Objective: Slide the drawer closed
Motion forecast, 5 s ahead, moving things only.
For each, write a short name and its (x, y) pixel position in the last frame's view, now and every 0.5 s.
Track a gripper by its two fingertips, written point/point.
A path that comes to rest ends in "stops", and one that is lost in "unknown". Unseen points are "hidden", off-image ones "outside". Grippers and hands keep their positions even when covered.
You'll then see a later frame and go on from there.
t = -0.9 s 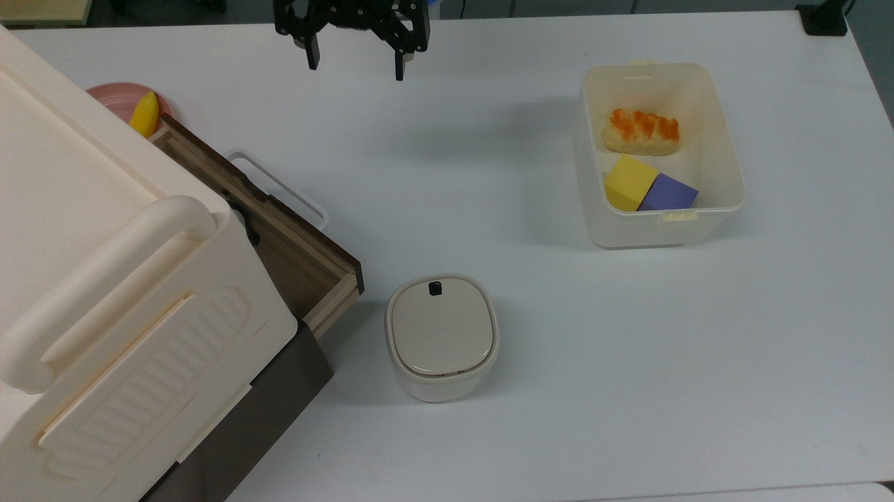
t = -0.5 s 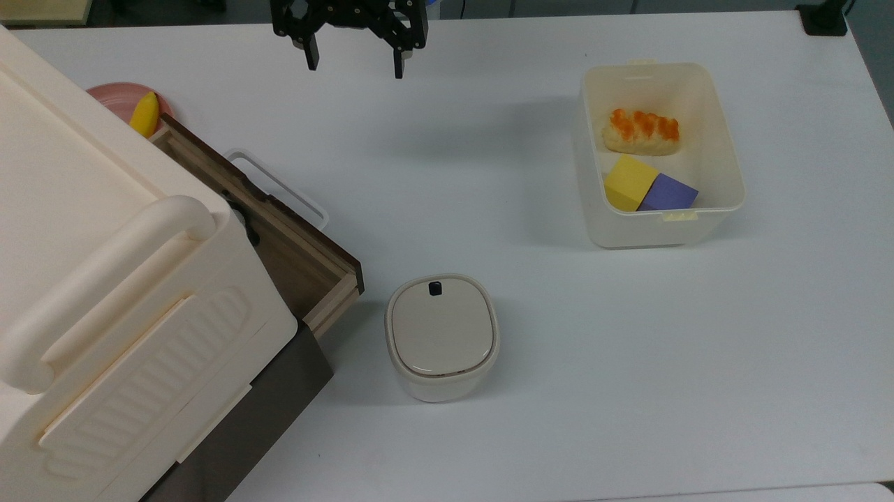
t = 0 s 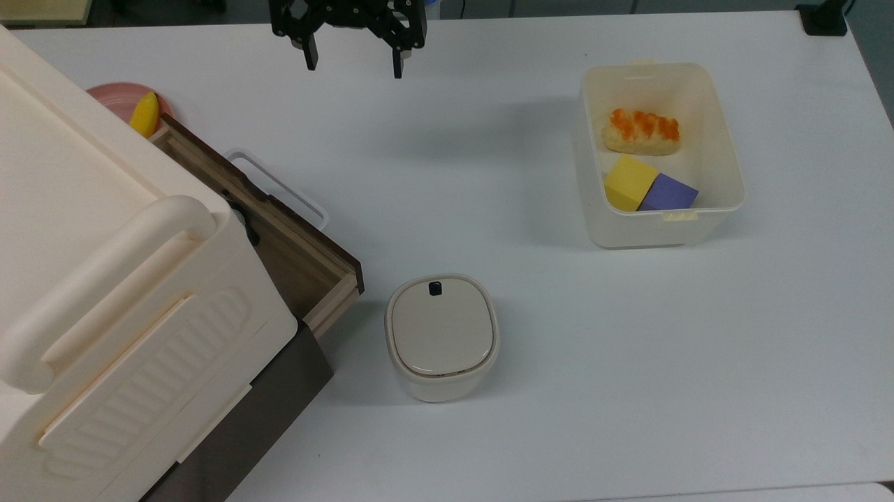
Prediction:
wooden drawer with white handle: (240, 248) (240, 248) (240, 248) (240, 248) (240, 248) (240, 248) (237, 251) (226, 258) (207, 274) (194, 285) (186, 292)
gripper: (317, 65)/(395, 72) (336, 74)/(383, 77) (367, 82)/(368, 82) (351, 101)/(352, 101) (344, 146)/(345, 146) (333, 179)/(333, 180) (320, 195)/(320, 195) (306, 201)/(306, 202) (276, 215)/(277, 215) (255, 221)/(255, 221) (241, 223)/(241, 224)

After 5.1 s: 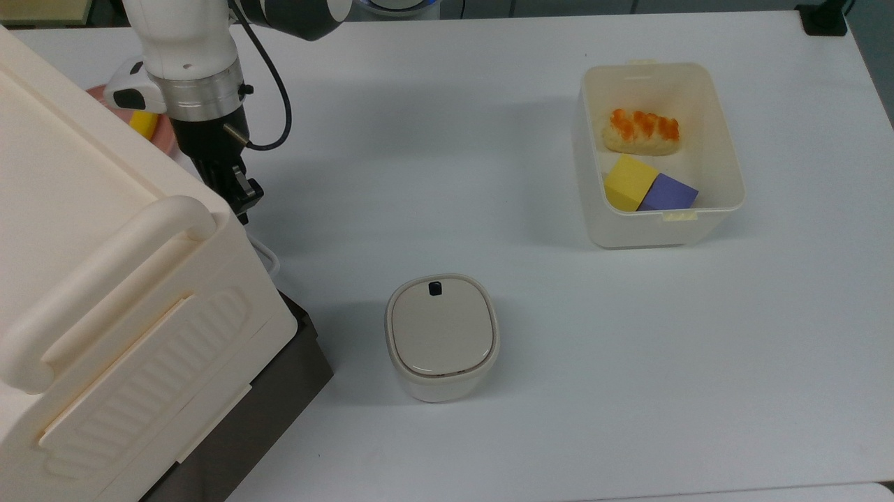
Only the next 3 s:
gripper: (241, 223)/(241, 224) (235, 227)/(235, 227) (254, 231)/(254, 231) (362, 206)/(366, 207) (326, 135)/(385, 138) (288, 55)/(369, 59) (299, 47)/(381, 49)

